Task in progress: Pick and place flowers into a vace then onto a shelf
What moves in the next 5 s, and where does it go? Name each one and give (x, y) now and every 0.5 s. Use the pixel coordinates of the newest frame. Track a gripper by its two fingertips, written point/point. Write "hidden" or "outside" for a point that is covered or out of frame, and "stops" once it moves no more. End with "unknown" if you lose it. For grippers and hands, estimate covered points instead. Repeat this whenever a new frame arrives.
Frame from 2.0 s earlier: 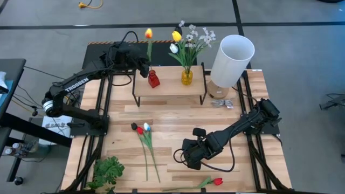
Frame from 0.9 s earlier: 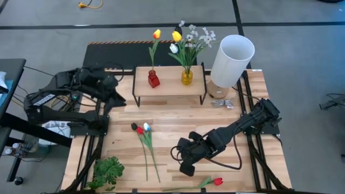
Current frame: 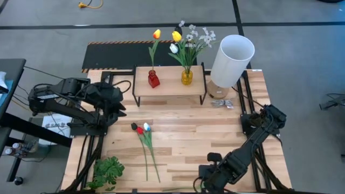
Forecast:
red tulip: (199, 185) (199, 185) (198, 185) (197, 184) (194, 182) (189, 175) (180, 152) (174, 137) (172, 133) (170, 132) (168, 132)
robot's left gripper: (126, 110)/(126, 115) (133, 114)/(134, 119) (134, 113)/(135, 118) (134, 113)/(134, 118) (133, 115)/(134, 120) (127, 133)/(125, 137) (133, 139)/(131, 142) (148, 135)/(147, 138) (157, 136)/(157, 139) (164, 132)/(164, 135) (164, 133)/(164, 137)
robot's right gripper: (208, 182)/(208, 178) (209, 185)/(207, 175) (208, 187)/(206, 179) (207, 186)/(207, 180) (207, 183)/(207, 182) (196, 173)/(196, 173) (186, 147)/(186, 147) (183, 133)/(183, 133) (181, 128)/(181, 128) stops

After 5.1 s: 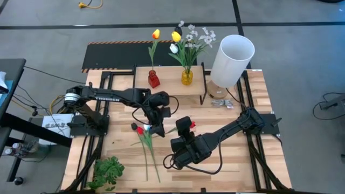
red tulip: (168, 132) (168, 131) (167, 131) (168, 130) (170, 129) (170, 111) (159, 88) (142, 62) (125, 36) (125, 33) (125, 30)
robot's left gripper: (164, 133)/(164, 137) (164, 134)/(164, 137) (164, 135)/(164, 135) (165, 135)/(165, 135) (167, 132)/(167, 132) (175, 121)/(175, 121) (157, 77)/(157, 77) (132, 42)/(132, 42) (130, 37)/(130, 37) (126, 32)/(126, 32) (128, 31)/(128, 31)
robot's right gripper: (179, 128)/(179, 128) (177, 126)/(177, 126) (177, 128)/(177, 128) (176, 137)/(176, 133) (178, 157)/(181, 147) (194, 187)/(200, 178) (195, 192)/(201, 185) (174, 174)/(176, 167) (167, 146)/(167, 146) (193, 98)/(193, 98) (211, 95)/(211, 95)

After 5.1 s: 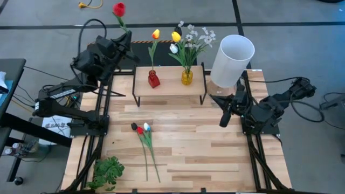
red tulip: (125, 30) (138, 32) (157, 55) (178, 82) (178, 87) (174, 85) (168, 79) (158, 65) (149, 52) (147, 47) (148, 44)
robot's left gripper: (130, 31)/(130, 31) (142, 34)/(142, 34) (156, 56)/(156, 56) (179, 83)/(179, 83) (195, 93)/(195, 93) (194, 85)/(194, 85) (178, 82)/(178, 82) (148, 59)/(148, 59) (147, 48)/(147, 48) stops
robot's right gripper: (212, 97)/(212, 97) (211, 101)/(211, 101) (211, 101)/(211, 101) (211, 104)/(211, 104) (214, 104)/(214, 104) (217, 106)/(217, 106) (217, 104)/(217, 104) (214, 106)/(214, 106) stops

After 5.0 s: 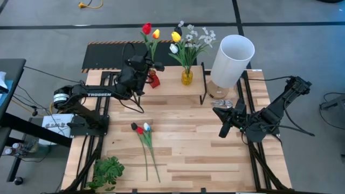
red tulip: (148, 44) (148, 45) (146, 47) (143, 52) (142, 58) (141, 60) stops
robot's left gripper: (150, 48)/(150, 48) (150, 49)/(150, 49) (147, 50)/(147, 50) (147, 50)/(149, 50) (141, 53)/(148, 54) (137, 57)/(144, 57) (135, 62)/(142, 63) (137, 74)/(145, 76) (137, 93)/(143, 98) (138, 119)/(140, 124) (136, 164)/(136, 165)
robot's right gripper: (213, 108)/(213, 108) (213, 109)/(213, 109) (212, 109)/(212, 109) (212, 110)/(212, 110) (212, 111)/(212, 111) (212, 112)/(212, 112) (210, 115)/(210, 115) (210, 115)/(210, 115) (210, 118)/(210, 118) stops

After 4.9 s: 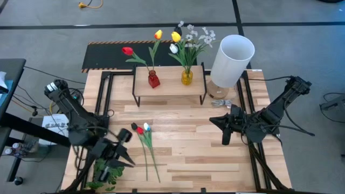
black tulip: (137, 134) (137, 134) (137, 134) (137, 134) (137, 134) (137, 134) (137, 134) (137, 134) (137, 134) (146, 134) (161, 135)
red tulip: (143, 149) (143, 149) (143, 149) (143, 149) (143, 149) (143, 149) (143, 149) (143, 149) (143, 149) (144, 152) (147, 156)
robot's left gripper: (135, 165)/(134, 166) (144, 148)/(144, 148) (138, 139)/(138, 139) (139, 145)/(139, 145) (141, 142)/(141, 142) (139, 144)/(143, 143) (139, 143)/(144, 142) (140, 147)/(145, 146) (139, 146)/(142, 146) (140, 145)/(140, 145) (146, 151)/(146, 151)
robot's right gripper: (209, 119)/(209, 119) (209, 120)/(209, 120) (211, 128)/(211, 128) stops

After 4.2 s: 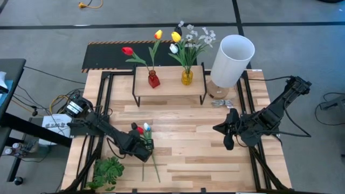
black tulip: (137, 134) (152, 134) (167, 135) (180, 135) (184, 129) (188, 123) (191, 118) (192, 120) (195, 122) (199, 126) (203, 127)
red tulip: (143, 149) (145, 153) (148, 157) (150, 161) stops
robot's left gripper: (140, 145)/(141, 145) (141, 144)/(141, 144) (151, 156)/(151, 156) (172, 147)/(172, 147) (183, 128)/(183, 128) (186, 131)/(186, 131) (187, 133)/(187, 133) (187, 134)/(187, 134) (187, 132)/(187, 132) (185, 130)/(187, 135) (187, 152)/(185, 159)
robot's right gripper: (213, 128)/(213, 128) (213, 128)/(213, 128) (213, 128)/(213, 128) (213, 128)/(213, 128) (206, 124)/(206, 124) (196, 124)/(197, 119) (188, 131)/(188, 123) (184, 126)/(185, 123) (184, 124)/(184, 124) (196, 123)/(196, 123) (200, 132)/(200, 132)

